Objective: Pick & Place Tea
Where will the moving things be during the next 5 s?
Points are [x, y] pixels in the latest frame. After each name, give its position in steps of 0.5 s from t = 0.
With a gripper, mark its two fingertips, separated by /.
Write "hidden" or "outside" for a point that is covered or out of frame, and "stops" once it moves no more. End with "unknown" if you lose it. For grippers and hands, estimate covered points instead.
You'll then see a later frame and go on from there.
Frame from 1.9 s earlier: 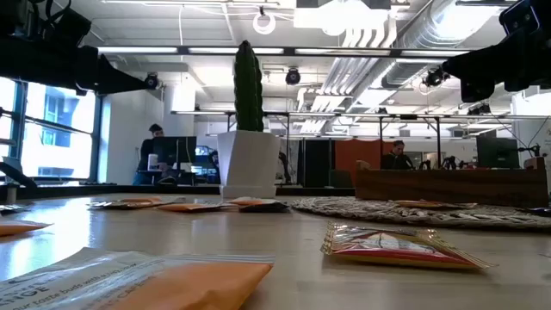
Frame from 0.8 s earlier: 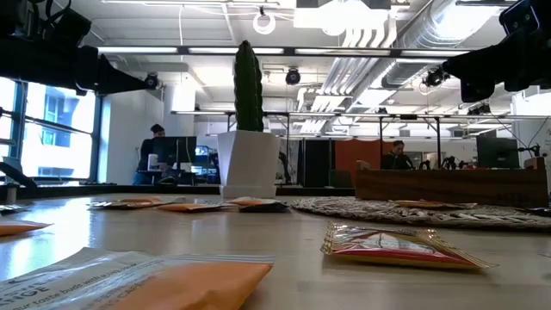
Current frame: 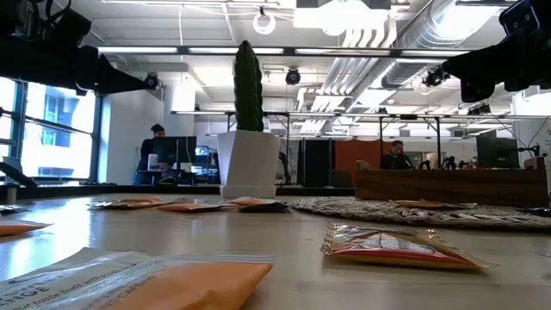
robot's left gripper: [142, 84]/[146, 84] [142, 84]/[146, 84] [142, 84]/[146, 84] [142, 84]/[146, 84] [142, 82]/[146, 82] [142, 84]/[146, 84] [143, 83]/[146, 83] [148, 71]/[145, 69] [145, 67]/[138, 57] [152, 75]/[147, 64] [158, 69]/[154, 60]
robot's right gripper: [448, 62]/[444, 65] [448, 62]/[444, 65] [448, 62]/[444, 65] [448, 62]/[444, 65] [448, 62]/[444, 65] [448, 62]/[444, 65] [448, 62]/[444, 65] [448, 62]/[444, 65] [459, 33]/[453, 39] [433, 48]/[432, 52] [436, 24]/[431, 36]

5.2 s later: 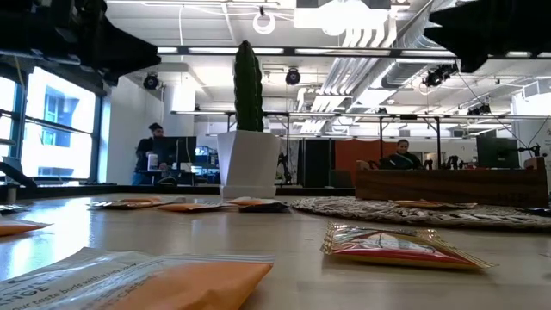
robot's left gripper: [162, 57]/[159, 48] [175, 91]/[177, 89] [181, 121]/[180, 118] [184, 126]/[185, 125] [184, 126]/[185, 124] [184, 126]/[185, 125] [184, 126]/[185, 125] [186, 127]/[186, 123] [207, 167]/[213, 157] [227, 194]/[235, 185] [234, 188]/[240, 182]
robot's right gripper: [428, 14]/[422, 27] [315, 73]/[318, 81] [266, 172]/[271, 173] [274, 193]/[279, 194] [279, 206]/[281, 205] [278, 215]/[279, 215] [278, 211]/[278, 211] [273, 199]/[273, 199] [266, 192]/[266, 192] [265, 191]/[265, 191] [263, 188]/[263, 188]

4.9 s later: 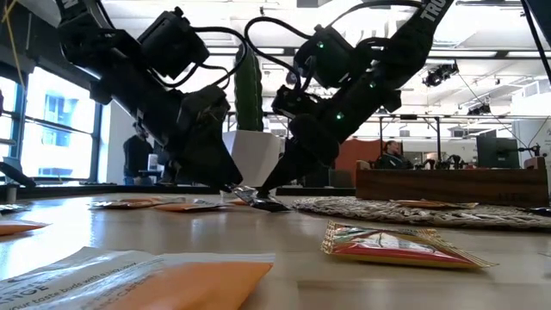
black tea packet: [259, 200] [257, 198] [258, 196] [260, 193] [262, 189] [284, 179] [319, 167] [364, 153] [383, 157] [386, 173] [386, 176]
robot's left gripper: [233, 189]/[240, 181] [236, 185]/[237, 185] [236, 186]/[236, 186] [252, 169]/[252, 169] [249, 172]/[249, 172] [244, 174]/[246, 173] [236, 179]/[239, 179] stops
robot's right gripper: [263, 189]/[263, 189] [260, 185]/[261, 185] [260, 182]/[262, 189] [260, 180]/[265, 191] [264, 185]/[264, 185] [273, 179]/[274, 179] [321, 115]/[321, 115] [372, 122]/[372, 122] [378, 155]/[378, 155] [373, 158]/[376, 155] [330, 99]/[333, 99]

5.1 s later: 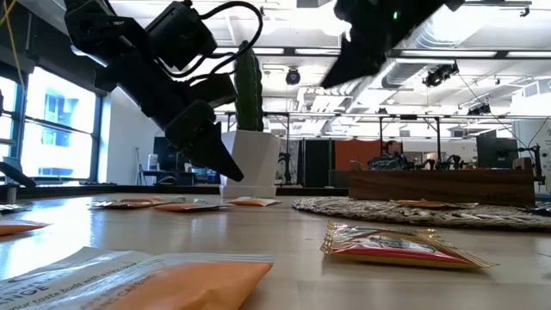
orange and white tea packet: [191, 207] [191, 207] [191, 207] [191, 207] [191, 207] [191, 207] [192, 206] [242, 175] [346, 145] [420, 142] [425, 160]
robot's left gripper: [239, 177]/[241, 178] [221, 129]/[223, 129] [154, 115]/[153, 113] [146, 164]/[143, 165] [158, 179]/[155, 179] [166, 183]/[163, 181] [165, 184]/[162, 182] [168, 182]/[165, 181] stops
robot's right gripper: [319, 83]/[321, 86] [259, 118]/[262, 120] [217, 116]/[222, 119] [205, 159]/[210, 160] [202, 189]/[208, 190] [201, 196]/[207, 197] [202, 210]/[205, 210] [219, 171]/[219, 171] [356, 101]/[356, 101] [417, 135]/[417, 135] [410, 151]/[410, 151]

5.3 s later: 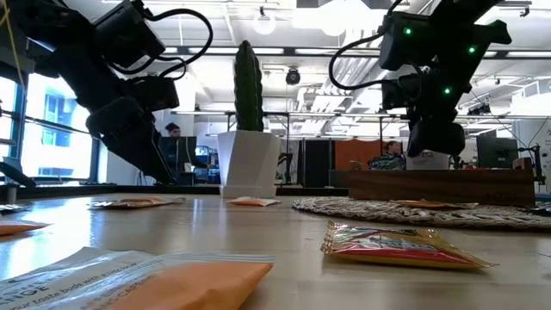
orange and white tea packet: [253, 201] [253, 201] [253, 201] [254, 200] [257, 198] [265, 172] [293, 139] [378, 113] [429, 133] [431, 154] [427, 160]
robot's right gripper: [410, 155]/[409, 151] [373, 122]/[375, 116] [280, 91]/[284, 94] [247, 173]/[252, 173] [245, 201]/[250, 199] [253, 201]/[254, 201] [266, 141]/[266, 141] [379, 88]/[379, 88] [414, 126]/[414, 126] [410, 138]/[410, 138] [411, 143]/[410, 137]

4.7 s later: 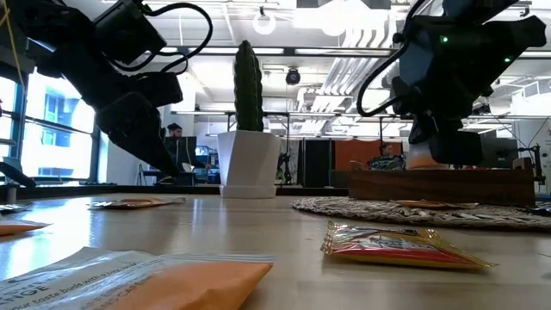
orange and white tea packet: [428, 156] [427, 163] [428, 166] [433, 170] [434, 181] stops
black tea packet: [542, 212] [542, 212] [542, 212] [542, 212] [542, 212] [542, 212] [542, 212] [542, 212] [541, 210] [503, 183] [374, 104]
robot's right gripper: [410, 140]/[410, 139] [412, 146]/[409, 138] [403, 151]/[402, 148] [412, 162]/[412, 162] [413, 164]/[413, 164] [375, 127]/[375, 127] [454, 117]/[449, 122] outside outside [533, 194]/[532, 194] [370, 92]/[370, 92]

